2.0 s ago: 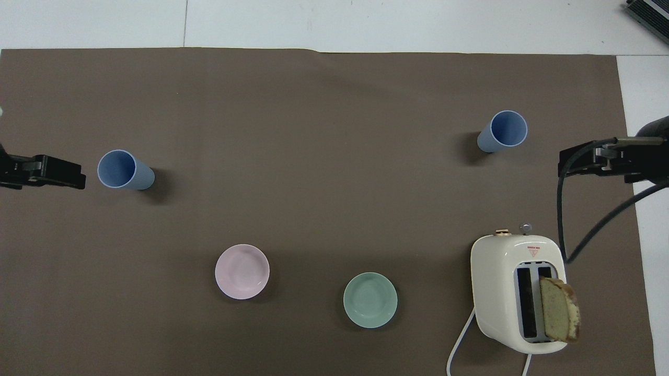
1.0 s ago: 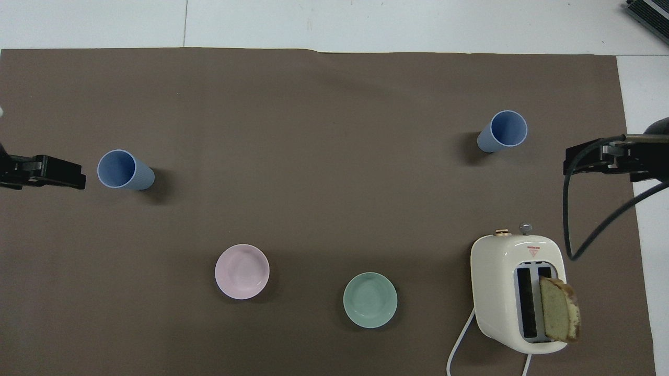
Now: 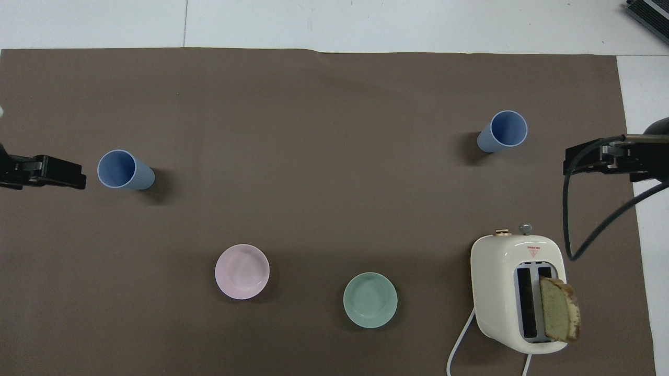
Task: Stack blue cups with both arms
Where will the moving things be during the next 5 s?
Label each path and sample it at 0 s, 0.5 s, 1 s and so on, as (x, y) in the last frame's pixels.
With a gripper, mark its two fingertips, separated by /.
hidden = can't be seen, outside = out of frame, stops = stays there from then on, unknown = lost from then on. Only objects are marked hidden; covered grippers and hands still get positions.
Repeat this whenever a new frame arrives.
blue cup: (125, 170) (125, 170) (125, 170) (125, 170) (125, 170) (125, 170) (125, 170) (125, 170) (126, 170) (123, 164) (135, 143)
robot's left gripper: (78, 181)/(18, 182) (78, 181)/(18, 182) (78, 181)/(18, 182) (77, 178)/(17, 181) (51, 156)/outside (65, 148)/(16, 161) (100, 161)/(59, 174) (114, 168)/(75, 183) (114, 176)/(90, 185) (107, 174)/(105, 175) (103, 145)/(101, 146)
robot's right gripper: (631, 174)/(568, 168) (631, 174)/(568, 168) (631, 174)/(568, 168) (632, 174)/(569, 168) (632, 174)/(569, 168) (631, 171)/(569, 165) (630, 165)/(568, 159) (612, 140)/(557, 135) (594, 132)/(546, 128) (570, 128)/(526, 125) (558, 131)/(516, 128)

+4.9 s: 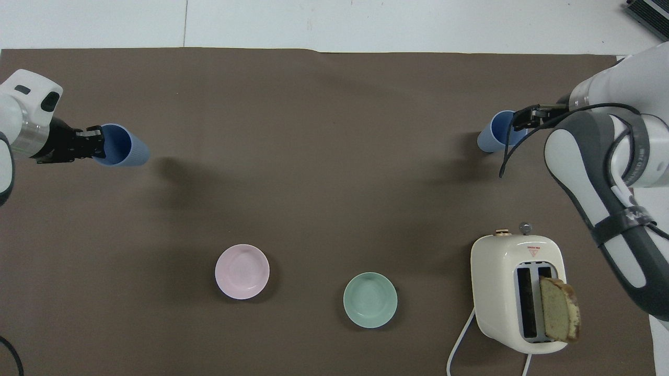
blue cup: (121, 145) (185, 134) (283, 153) (306, 171) (314, 178) stops
blue cup: (503, 132) (503, 132) (503, 132) (503, 132) (504, 130) (506, 124) (500, 117) (467, 116) (412, 126) (340, 156) (320, 161)
robot's left gripper: (99, 152)/(97, 153) (171, 142)/(169, 143) (268, 161)/(266, 162) (291, 178)/(289, 179) (299, 184)/(297, 185) (302, 179)/(286, 186) (277, 158)/(238, 173) (203, 162)/(155, 172) (146, 174)/(93, 178) (106, 181)/(50, 182) (74, 177)/(11, 179)
robot's right gripper: (558, 130)/(517, 127) (555, 134)/(514, 130) (553, 133)/(514, 130) (543, 133)/(512, 130) (526, 131)/(524, 131) (527, 124)/(525, 124) (523, 116)/(521, 116) (500, 109)/(497, 109) (435, 126)/(432, 126) (357, 162)/(354, 162) (346, 163)/(344, 162)

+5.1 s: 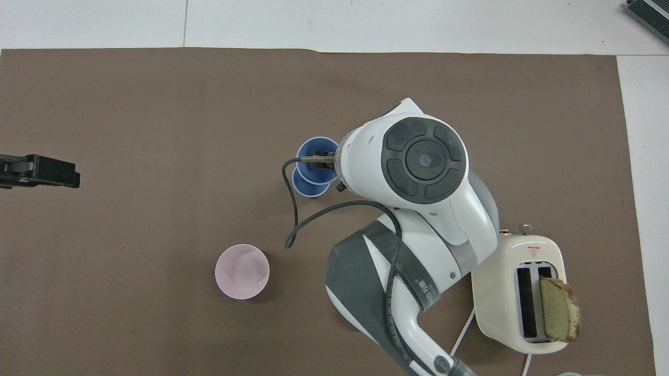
blue cup: (319, 161) (315, 164) (309, 171) (308, 175) stops
robot's left gripper: (72, 179)/(8, 181) (64, 181)/outside (66, 190)/(1, 192) (67, 194)/(2, 195) (67, 194)/(2, 196) stops
robot's right gripper: (344, 162)/(341, 162) (339, 164)/(336, 164) (332, 171)/(330, 171) (332, 176)/(329, 175) (332, 181)/(330, 180) (340, 182)/(323, 181) (409, 167)/(361, 160) (538, 181)/(479, 177) (585, 179)/(521, 176) (603, 179)/(538, 175) (625, 184)/(559, 179)

